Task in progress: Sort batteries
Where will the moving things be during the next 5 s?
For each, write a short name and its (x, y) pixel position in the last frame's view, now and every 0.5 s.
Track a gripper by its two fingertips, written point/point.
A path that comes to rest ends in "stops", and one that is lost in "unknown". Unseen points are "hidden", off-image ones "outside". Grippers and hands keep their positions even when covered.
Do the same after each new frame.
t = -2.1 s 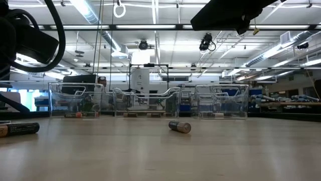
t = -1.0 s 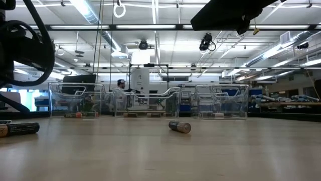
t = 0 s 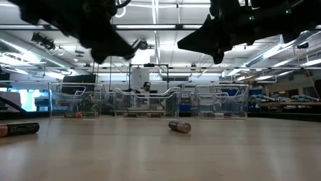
black and silver battery: (134, 48) (149, 24) (151, 9) (154, 9) (157, 10) (172, 24) (194, 56) (212, 102) (213, 113) stops
robot's left gripper: (130, 55)/(130, 53) (151, 28)/(151, 26) (153, 11)/(153, 9) (163, 11)/(162, 9) (164, 9)/(163, 6) (164, 29)/(164, 23) (158, 45)/(157, 40) (143, 39)/(140, 34) (142, 41)/(139, 36) (141, 40)/(138, 35) (84, 47)/(76, 43)
robot's right gripper: (178, 45)/(178, 46) (163, 21)/(165, 28) outside/(157, 7) outside/(156, 5) (155, 1)/(156, 5) (158, 8)/(159, 11) (196, 63)/(198, 63) (206, 102)/(207, 102) (210, 117)/(211, 117) (208, 101)/(211, 101) (205, 69)/(205, 69)

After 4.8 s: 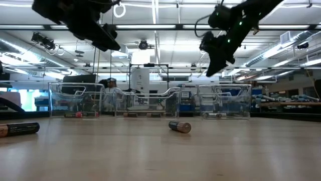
black and silver battery: hidden hidden hidden hidden hidden hidden hidden (120, 50) (137, 29) (144, 22) (146, 22)
robot's left gripper: (123, 47)/(116, 42) outside outside outside outside outside outside (100, 67)/(97, 66) (143, 30)/(141, 28) (147, 27)/(146, 26) (148, 27)/(147, 25)
robot's right gripper: (207, 78)/(209, 78) (199, 66)/(200, 66) (194, 64)/(195, 64) (194, 59)/(195, 60) (195, 59)/(195, 59) (195, 59)/(195, 59) (199, 54)/(199, 54) (193, 34)/(193, 34) (156, 19)/(157, 19) (153, 24)/(155, 26) (148, 12)/(150, 19)

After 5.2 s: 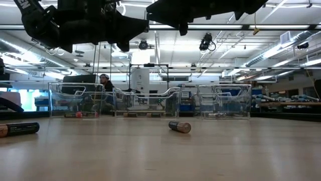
black and silver battery: (146, 22) (152, 21) (154, 21) (162, 27) (192, 52) (205, 74) (213, 95) (221, 115) stops
robot's left gripper: (149, 26)/(148, 24) (155, 24)/(155, 23) (158, 24)/(157, 22) (158, 28)/(157, 23) (158, 39)/(158, 36) (158, 41)/(158, 38) (158, 41)/(158, 38) (158, 42)/(157, 39) (156, 70)/(149, 69) (170, 106)/(159, 106) (178, 116)/(166, 117)
robot's right gripper: (147, 11)/(149, 18) (147, 10)/(149, 16) (148, 13)/(149, 16) (151, 18)/(152, 21) (186, 44)/(187, 45) (202, 94)/(204, 94) (209, 113)/(211, 112) (208, 100)/(212, 99) (211, 66)/(214, 67) (213, 58)/(215, 58) (214, 58)/(216, 59)

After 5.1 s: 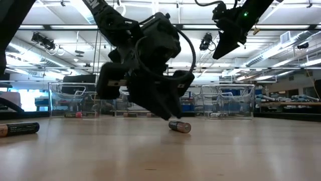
black and copper battery: (180, 127) (181, 127) (175, 100) (157, 70) (149, 99) (149, 111) (146, 114) stops
robot's left gripper: (180, 116)/(168, 118) (180, 128)/(170, 130) (172, 109)/(169, 110) (155, 69)/(155, 69) (148, 99)/(148, 99) (146, 109)/(146, 109) (144, 109)/(143, 110) (150, 88)/(149, 88) (152, 69)/(151, 69) (140, 61)/(140, 61) (139, 59)/(139, 59)
robot's right gripper: (214, 58)/(216, 59) (214, 58)/(216, 59) (217, 59)/(219, 59) (225, 52)/(227, 52) (226, 52)/(228, 52) (226, 53)/(228, 53) (226, 53)/(228, 53) (225, 53)/(227, 53) (223, 77)/(223, 77) (235, 74)/(235, 74) (256, 84)/(256, 84)

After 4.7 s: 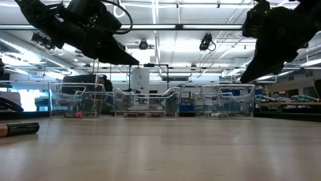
red and black battery: hidden hidden hidden hidden hidden (169, 49) (142, 13) (141, 10) (141, 12) (137, 21) (116, 58)
robot's left gripper: (139, 63)/(139, 63) (139, 58)/(139, 58) (138, 56)/(137, 56) (138, 59)/(137, 59) (130, 37)/(130, 36) (130, 30)/(127, 25) (132, 13)/(124, 2) (151, 4)/outside outside (148, 9)/(147, 6) (126, 53)/(127, 52)
robot's right gripper: (241, 81)/(241, 82) (287, 91)/(286, 93) outside outside (286, 116)/(283, 115) (166, 61)/(167, 61) (141, 16)/(143, 18) (141, 15)/(142, 17) (140, 13)/(142, 15) (148, 25)/(153, 29) (172, 40)/(177, 40)

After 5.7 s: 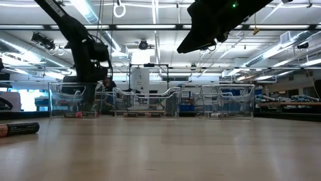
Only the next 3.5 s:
robot's left gripper: (91, 101)/(93, 101) (87, 111)/(89, 111) (89, 109)/(92, 110) (108, 76)/(109, 76) (132, 45)/(132, 44) stops
robot's right gripper: (179, 52)/(183, 52) (179, 53)/(184, 53) (179, 53)/(184, 53) (192, 58)/(195, 59) (301, 91)/(299, 92) outside outside outside

